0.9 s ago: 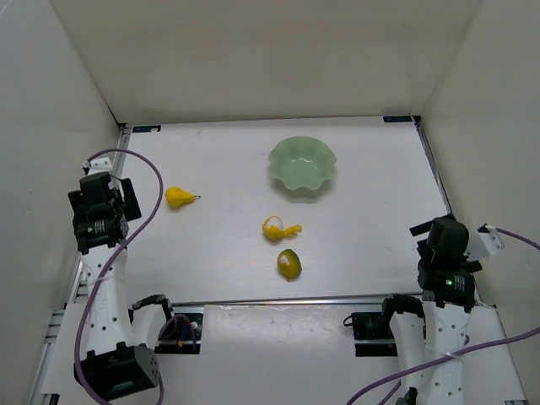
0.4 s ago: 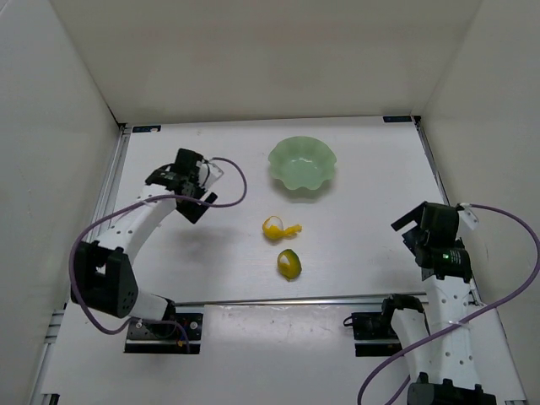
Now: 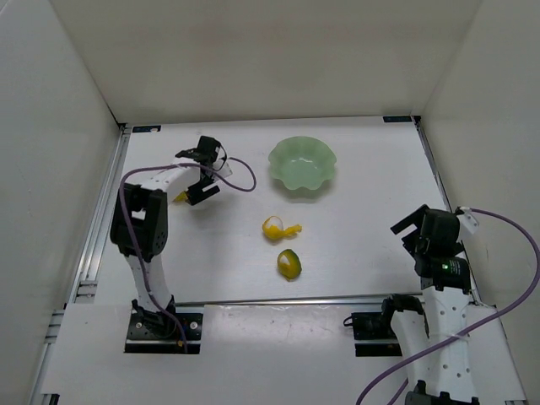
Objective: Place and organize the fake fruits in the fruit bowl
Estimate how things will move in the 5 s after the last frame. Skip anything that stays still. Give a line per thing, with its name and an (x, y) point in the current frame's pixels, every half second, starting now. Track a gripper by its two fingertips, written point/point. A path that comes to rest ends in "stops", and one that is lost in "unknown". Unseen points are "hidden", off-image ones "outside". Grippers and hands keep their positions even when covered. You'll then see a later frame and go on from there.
yellow pear: (180, 197) (180, 197) hidden hidden hidden (305, 168) hidden (309, 169) stops
green-yellow mango: (289, 264) (289, 264) (289, 264) (289, 264) (289, 264) (289, 264) (283, 221) (287, 169) (296, 160) stops
robot's left gripper: (176, 177)/(188, 200) (168, 182)/(175, 203) (177, 172)/(186, 186) (281, 123)/(291, 139) (258, 125)/(278, 143) (164, 170)/(192, 179) (145, 211)/(174, 217) (142, 217)/(170, 226) (218, 193)/(234, 217) (268, 212)/(271, 238) (275, 212)/(279, 230)
robot's right gripper: (400, 226)/(422, 251) (398, 228)/(420, 252) (393, 223)/(415, 246) (384, 225)/(407, 245) (318, 231)/(345, 228) (275, 271)/(297, 256) (273, 255)/(285, 247) (280, 144)/(307, 146) (326, 158)/(356, 165) (361, 199)/(391, 211) (361, 204)/(391, 216)

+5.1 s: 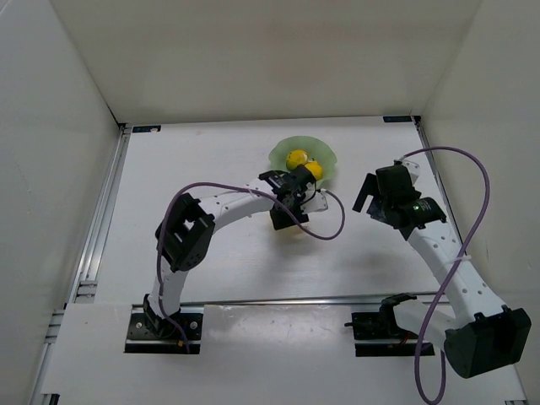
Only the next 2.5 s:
robot's left gripper: (275, 208)/(280, 226) (282, 126)/(295, 141) (278, 130)/(296, 151) (149, 133)/(180, 141) (121, 209)/(151, 206) (116, 214)/(145, 209)
robot's right gripper: (361, 205)/(391, 216) (371, 201)/(399, 216) (375, 197)/(403, 212) (380, 197)/(407, 214) (386, 201)/(412, 219) (383, 202)/(410, 220)

